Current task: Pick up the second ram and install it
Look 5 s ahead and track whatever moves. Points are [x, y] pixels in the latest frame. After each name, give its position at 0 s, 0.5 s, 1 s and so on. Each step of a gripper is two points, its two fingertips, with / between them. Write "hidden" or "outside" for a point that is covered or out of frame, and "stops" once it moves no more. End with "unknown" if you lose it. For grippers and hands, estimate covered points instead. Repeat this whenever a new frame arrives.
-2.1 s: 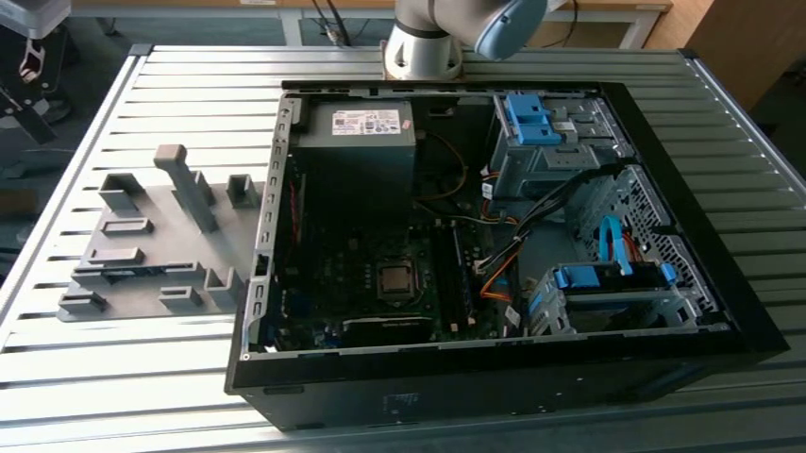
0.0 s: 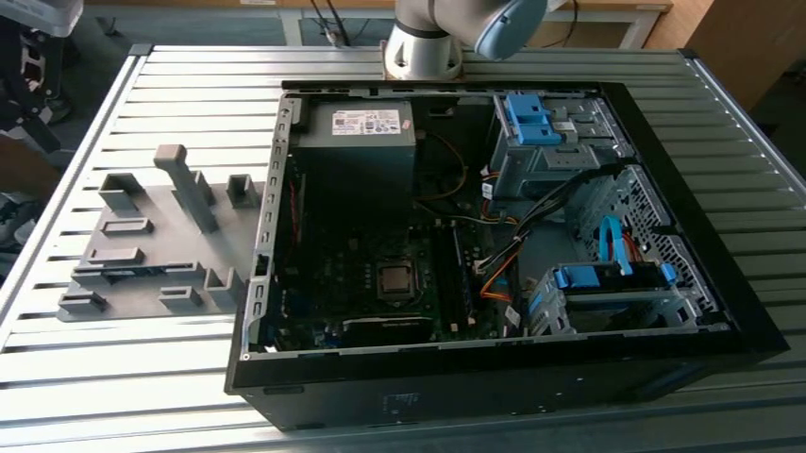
gripper: [55, 150]/[55, 151] [56, 152]/[55, 152] [57, 154]/[57, 154] [58, 155]/[58, 156] [62, 154]/[56, 160] [62, 155]/[57, 161] [65, 154]/[56, 166] [67, 153]/[57, 171] [68, 155]/[59, 173] [70, 159]/[62, 176] [72, 162]/[64, 180]

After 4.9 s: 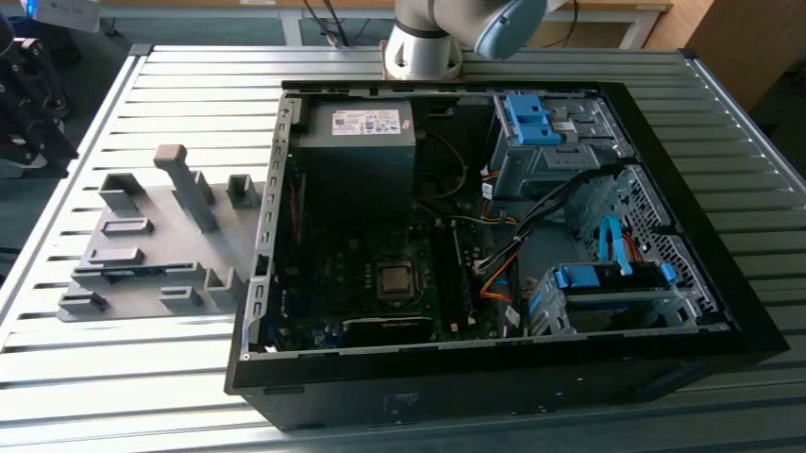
gripper: [72, 161]/[64, 179] [74, 164]/[66, 182] [75, 166]/[67, 184] [76, 168]/[68, 186] [77, 171]/[71, 189] [82, 177]/[75, 194] [86, 182]/[79, 199] [87, 183]/[80, 200] stops

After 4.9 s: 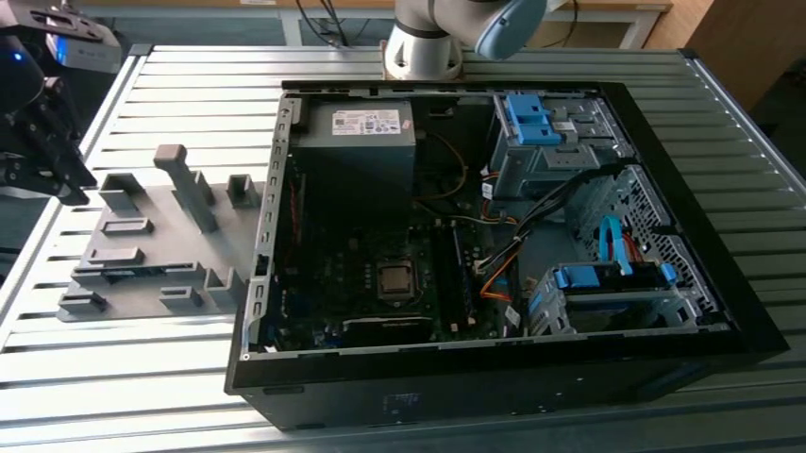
gripper: [90, 187]/[84, 205] [91, 188]/[85, 206] [93, 190]/[87, 207] [94, 191]/[88, 209] [95, 192]/[89, 209] [95, 193]/[90, 210] [97, 194]/[91, 212] [98, 196]/[93, 214] [100, 198]/[94, 215] [103, 203]/[97, 220] [104, 210]/[99, 227]

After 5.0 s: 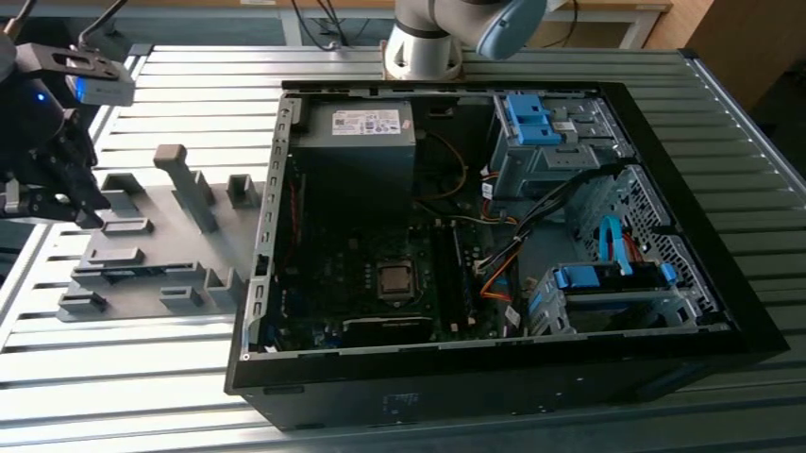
gripper: [104, 210]/[99, 227] [107, 214]/[101, 231] [109, 218]/[103, 235] [110, 224]/[104, 242] [113, 229]/[107, 246] [116, 233]/[110, 250] [119, 238]/[113, 255] [122, 242]/[116, 259] [124, 245]/[119, 262] stops

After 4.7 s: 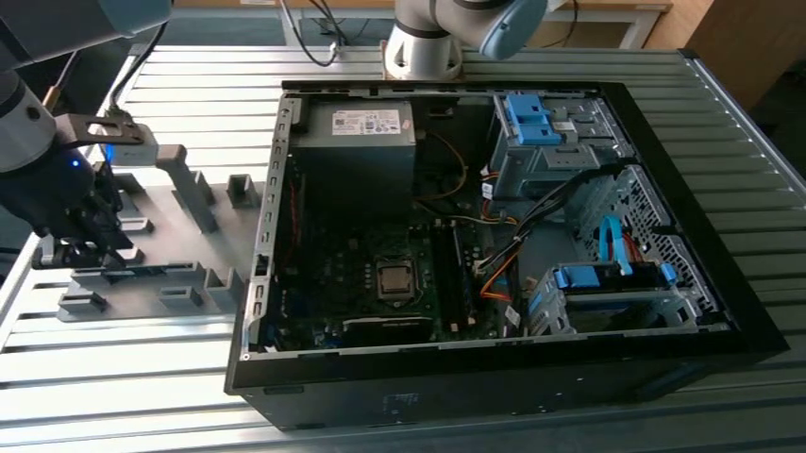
gripper: [127, 249]/[122, 265] [127, 249]/[122, 266] [128, 247]/[121, 268] [130, 251]/[124, 273] [132, 256]/[126, 273] [133, 259]/[128, 275] stops

